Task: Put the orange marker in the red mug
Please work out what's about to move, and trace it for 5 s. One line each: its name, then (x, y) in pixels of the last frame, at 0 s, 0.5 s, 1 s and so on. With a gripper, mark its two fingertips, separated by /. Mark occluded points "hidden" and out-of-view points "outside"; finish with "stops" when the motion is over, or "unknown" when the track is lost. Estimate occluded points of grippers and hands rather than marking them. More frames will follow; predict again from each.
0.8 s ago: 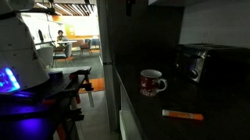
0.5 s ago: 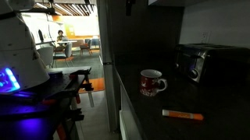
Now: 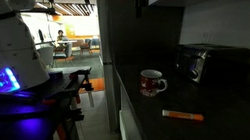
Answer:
orange marker: (183, 115) (183, 115) (183, 115) (183, 115) (183, 115) (183, 115) (186, 112) (193, 98) (186, 73) (172, 62) (159, 64)
gripper: (143, 7)/(139, 17) (164, 48)/(157, 46) (170, 81)/(163, 71) (180, 107)/(172, 91) (185, 119)/(175, 99) (188, 121)/(181, 107) (191, 118)/(188, 113) (204, 103)/(200, 99) (193, 71)/(188, 69) (182, 47)/(177, 47) (160, 56)/(157, 55)

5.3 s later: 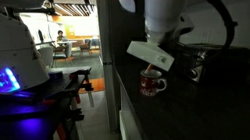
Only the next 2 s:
orange marker: (152, 65) (155, 68) (154, 74) (152, 79) (152, 79)
gripper: (156, 62)/(152, 61) (160, 65)/(156, 64) (162, 66)/(154, 64) (170, 56)/(152, 50) (167, 52)/(151, 45)

